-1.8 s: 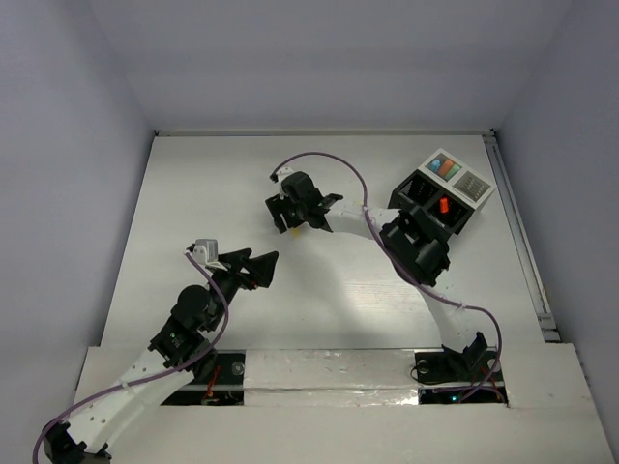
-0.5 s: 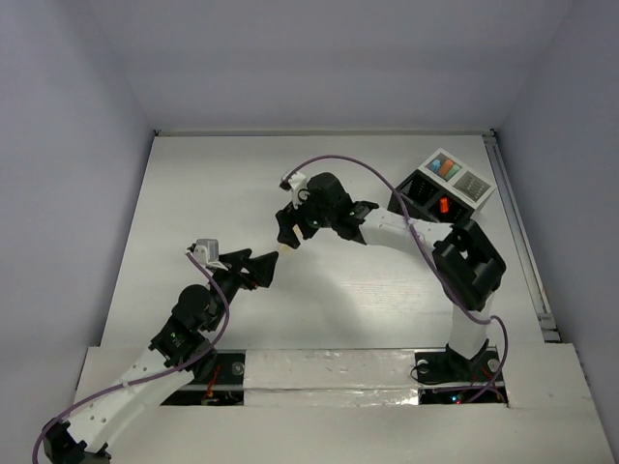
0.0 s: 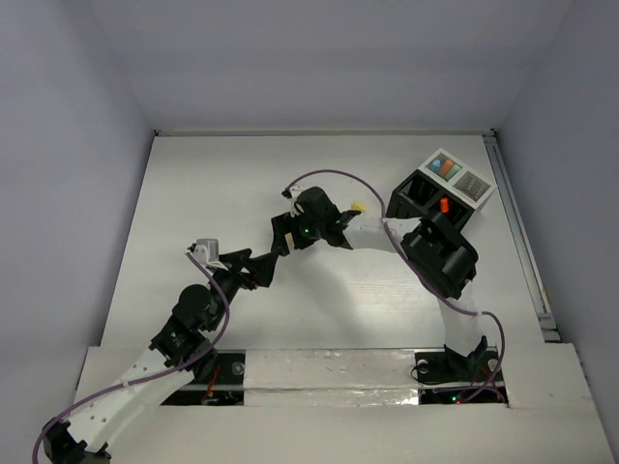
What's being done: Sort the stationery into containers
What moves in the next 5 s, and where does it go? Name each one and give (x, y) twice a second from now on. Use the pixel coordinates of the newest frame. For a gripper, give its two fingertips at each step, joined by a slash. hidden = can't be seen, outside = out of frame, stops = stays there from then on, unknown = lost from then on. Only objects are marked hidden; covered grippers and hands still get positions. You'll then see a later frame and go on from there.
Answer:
yellow highlighter body: (289, 240) (276, 240) (280, 238) (285, 236) (288, 235) (285, 235) (283, 234) (285, 234) (287, 244) stops
left gripper: (251, 249)/(278, 252) (249, 249)/(277, 251) (255, 248)/(284, 255) (262, 247)/(291, 258) (267, 244)/(298, 257) (269, 240)/(296, 249) (273, 240)/(293, 245) (280, 245)/(291, 248) (281, 253)/(289, 257) stops
right gripper: (283, 255)/(299, 248) (270, 250)/(281, 247) (275, 243)/(286, 245) (280, 237)/(290, 242) (282, 232)/(293, 241) (279, 232)/(289, 241) (277, 230)/(288, 240) (289, 221)/(303, 233) (332, 195)/(342, 202) (356, 202)/(370, 197) (347, 204)/(360, 201)

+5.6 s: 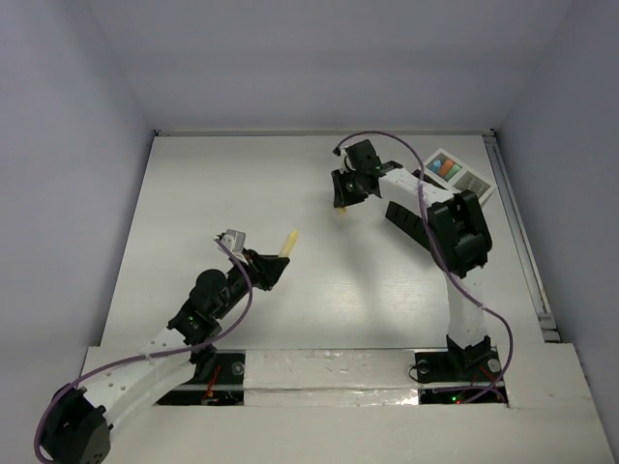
yellow highlighter body: (287, 247) (286, 241) (287, 234) (287, 232) (287, 231) (286, 230) (286, 230) (289, 231) (292, 231) (299, 228) (306, 226)
yellow highlighter cap: (342, 208) (312, 201) (302, 206) (299, 208) (296, 208) (292, 210) (291, 211) (294, 212) (297, 212) (302, 210) (311, 210)
left gripper: (280, 255)/(289, 259) (281, 248)/(290, 251) (282, 241)/(291, 244) (282, 240)/(291, 243) (282, 240)/(291, 243) (282, 239)/(290, 242) (282, 239)/(291, 242) (285, 239)/(294, 242) (287, 240)/(297, 243) (294, 237)/(302, 240) (299, 234)/(307, 238)
right gripper: (337, 207)/(347, 206) (307, 196)/(316, 202) (297, 200)/(306, 206) (294, 203)/(304, 208) (291, 203)/(301, 209) (287, 205)/(297, 211) (286, 206)/(296, 212) (289, 206)/(299, 213) (292, 207)/(301, 213) (299, 205)/(307, 211) (308, 206)/(316, 212)

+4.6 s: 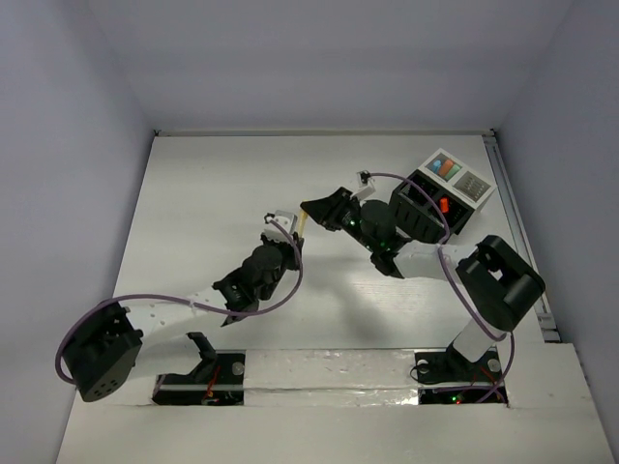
yellow highlighter body: (301, 227) (308, 225) (309, 224) (310, 222) (298, 217) (328, 182) (444, 158) hidden hidden hidden hidden
yellow highlighter cap: (304, 210) (313, 210) (314, 209) (316, 207) (303, 201) (331, 163) (448, 144) hidden hidden hidden hidden
left gripper: (295, 236)/(304, 239) (300, 234)/(308, 238) (302, 234)/(309, 239) (303, 233)/(311, 238) (292, 229)/(301, 234) (264, 229)/(290, 237) (261, 244)/(288, 252) (260, 245)/(288, 253) (260, 245)/(288, 253) (257, 244)/(285, 250) (229, 230)/(256, 236)
right gripper: (301, 204)/(309, 211) (309, 207)/(317, 213) (310, 206)/(318, 212) (311, 206)/(319, 211) (298, 201)/(306, 207) (327, 161)/(335, 168) (445, 137)/(453, 142) (447, 151)/(455, 155) (449, 164)/(457, 168) (426, 147)/(449, 158) (424, 176)/(447, 172)

